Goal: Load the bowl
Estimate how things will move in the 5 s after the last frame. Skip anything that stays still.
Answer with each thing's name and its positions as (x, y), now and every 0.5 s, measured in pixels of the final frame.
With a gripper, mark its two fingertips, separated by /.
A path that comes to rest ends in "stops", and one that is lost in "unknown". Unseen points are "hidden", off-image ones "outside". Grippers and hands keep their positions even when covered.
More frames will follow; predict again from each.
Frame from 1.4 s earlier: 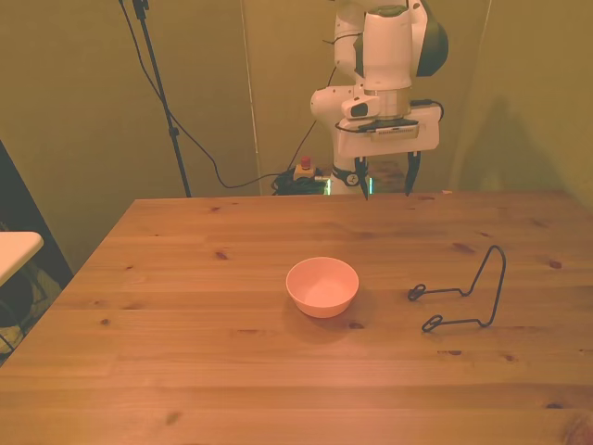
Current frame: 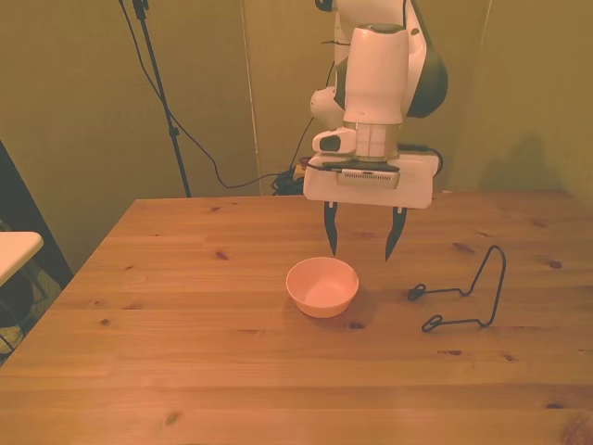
pink bowl: (322, 287) (322, 287) (322, 287) (322, 287) (332, 285) (378, 273) (424, 261) (461, 254) (466, 268) (470, 278) (468, 282)
gripper: (336, 251)/(383, 256) (334, 275)/(379, 282) (330, 284)/(373, 291) (339, 289)/(363, 293) (350, 293)/(357, 294) (370, 275)/(371, 275) (442, 239)/(442, 239) (484, 230)/(484, 230) (485, 241)/(485, 241) (490, 254)/(490, 254) (486, 257)/(486, 257)

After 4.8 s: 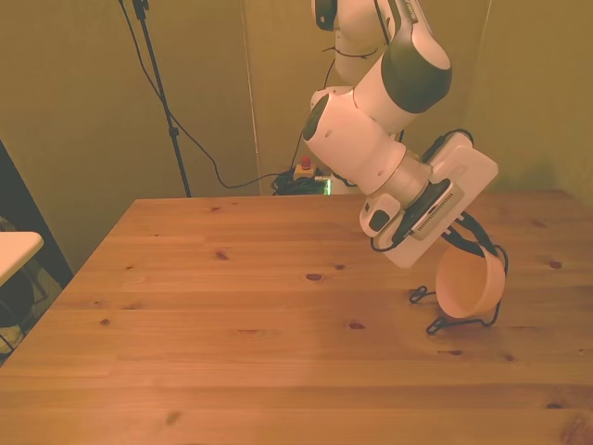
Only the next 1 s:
gripper: (489, 255)/(489, 255) (482, 259)/(484, 258) (449, 257)/(466, 241)

